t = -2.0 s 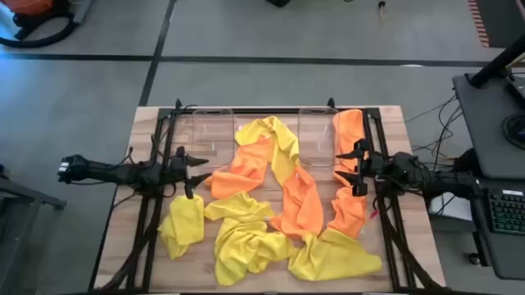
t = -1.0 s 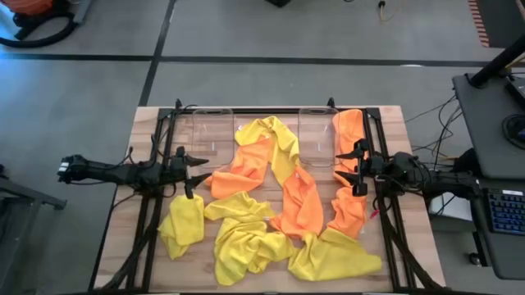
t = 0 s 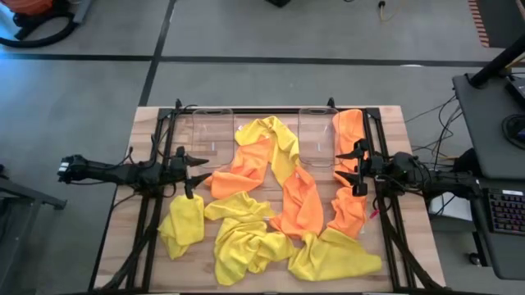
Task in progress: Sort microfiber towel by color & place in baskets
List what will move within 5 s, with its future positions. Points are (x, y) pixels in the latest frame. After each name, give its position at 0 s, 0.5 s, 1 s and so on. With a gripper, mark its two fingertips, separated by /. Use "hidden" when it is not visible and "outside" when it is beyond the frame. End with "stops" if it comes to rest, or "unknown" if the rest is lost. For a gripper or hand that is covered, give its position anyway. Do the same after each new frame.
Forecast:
yellow microfiber towel: (249, 252) (249, 252) (249, 252) (249, 252) (249, 252) (249, 252) (249, 252) (249, 252) (250, 253) (249, 234) (240, 193)
robot's left gripper: (209, 162)/(212, 173) (205, 154)/(204, 160) (209, 154)/(209, 159) (221, 164)/(221, 176) (234, 182)/(236, 194) (231, 188)/(235, 200) (229, 202)/(231, 215) (223, 202)/(226, 215) (222, 201)/(225, 214) (217, 196)/(219, 209) (212, 191)/(216, 203)
robot's right gripper: (332, 172)/(332, 159) (328, 176)/(326, 167) (318, 191)/(318, 182) (306, 205)/(305, 193) (298, 216)/(296, 204) (285, 223)/(285, 212) (269, 245)/(268, 232) (266, 246)/(265, 237) (265, 241)/(265, 241) (257, 226)/(257, 226) (247, 168)/(247, 168)

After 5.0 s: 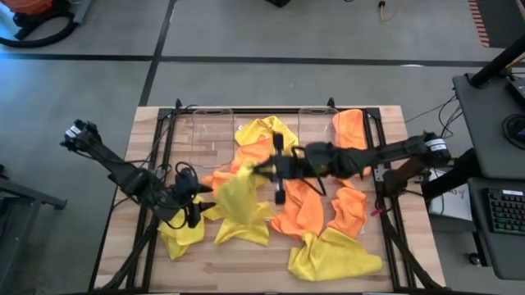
yellow microfiber towel: (240, 193) (231, 143) (229, 137) (225, 135) (224, 128) (218, 129) (210, 117) (211, 136) (212, 145) (211, 148) (211, 149)
robot's left gripper: (212, 191)/(216, 203) (202, 183)/(205, 194) (201, 175)/(204, 187) (201, 171)/(206, 182) (201, 170)/(205, 181) (199, 166)/(204, 178) stops
robot's right gripper: (247, 168)/(247, 168) (238, 126)/(238, 126) (232, 122)/(232, 122) (233, 113)/(233, 113) (222, 110)/(222, 110) (216, 112)/(216, 112) (210, 100)/(210, 100) (210, 118)/(211, 118) (211, 132)/(211, 132) (212, 140)/(212, 140) (214, 148)/(216, 144)

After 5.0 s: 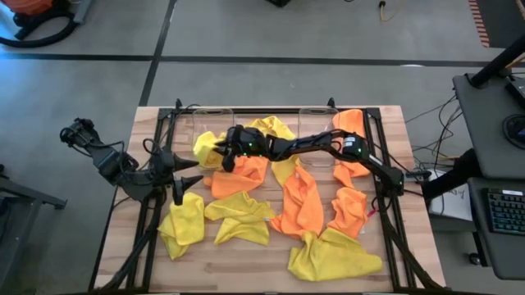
robot's left gripper: (199, 164)/(203, 176) (202, 165)/(206, 177) (212, 176)/(217, 189) (228, 205)/(229, 219) (242, 215)/(242, 230) (249, 214)/(250, 229) (251, 209)/(252, 224) (254, 208)/(255, 222) (255, 203)/(257, 217) stops
robot's right gripper: (214, 148)/(216, 144) (229, 155)/(233, 143) (259, 178)/(260, 166) (295, 224)/(293, 213) (318, 236)/(318, 226) (324, 241)/(324, 230) (319, 233)/(320, 222) (305, 210)/(309, 200) stops

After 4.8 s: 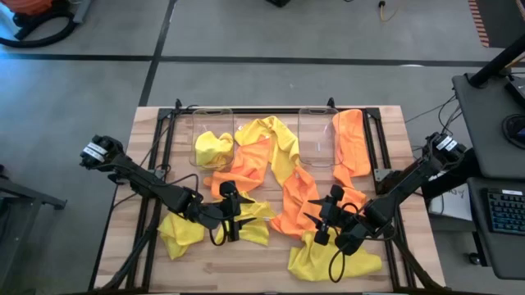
robot's left gripper: (255, 203)/(256, 217) (255, 203)/(256, 217) (255, 201)/(257, 215) (258, 200)/(261, 214) (272, 211)/(273, 226) (291, 223)/(290, 237) (294, 223)/(293, 236) (293, 229)/(293, 229) (288, 217)/(288, 217) (290, 213)/(290, 213) (289, 211)/(289, 212)
robot's right gripper: (304, 213)/(308, 202) (304, 213)/(308, 202) (304, 213)/(308, 202) (304, 211)/(308, 201) (304, 211)/(308, 201) (305, 209)/(308, 199) (305, 213)/(310, 199) (305, 216)/(309, 202) (306, 222)/(309, 207) (295, 221)/(298, 206) (291, 210)/(291, 209)

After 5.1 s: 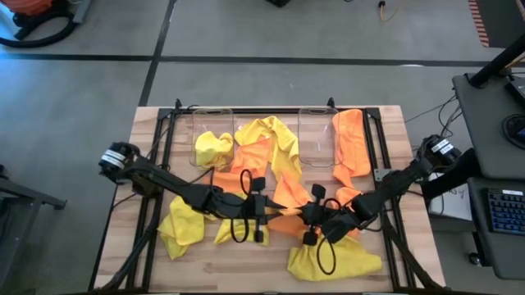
orange microfiber towel: (291, 208) (285, 206) (293, 145) (317, 122) (317, 133) (318, 140) stops
robot's left gripper: (286, 208)/(286, 212) (259, 186)/(260, 200) (243, 179)/(246, 192) (236, 194)/(240, 208) stops
robot's right gripper: (291, 210)/(291, 210) (285, 193)/(285, 193) (303, 127)/(303, 127) (316, 106)/(316, 106) (319, 113)/(319, 113) (316, 126)/(316, 126) (312, 135)/(312, 135) (317, 141)/(317, 141) (316, 143)/(320, 140) (313, 143)/(322, 139) (316, 141)/(324, 136)

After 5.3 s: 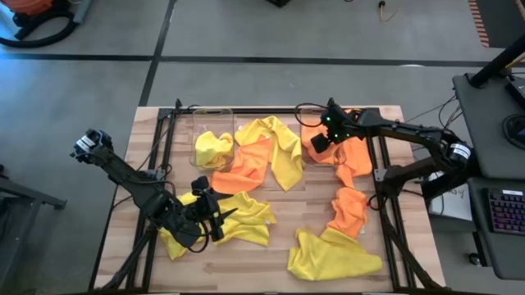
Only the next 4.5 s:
robot's left gripper: (234, 196)/(237, 208) (233, 196)/(237, 207) (233, 195)/(237, 206) (232, 194)/(236, 205) (232, 194)/(236, 205) (225, 196)/(229, 206) (193, 207)/(200, 213) stops
robot's right gripper: (318, 141)/(328, 136) (316, 132)/(323, 128) (321, 141)/(321, 141) (312, 145)/(312, 145) (310, 142)/(310, 142) (314, 139)/(314, 139) (317, 138)/(317, 138) (316, 148)/(316, 148) stops

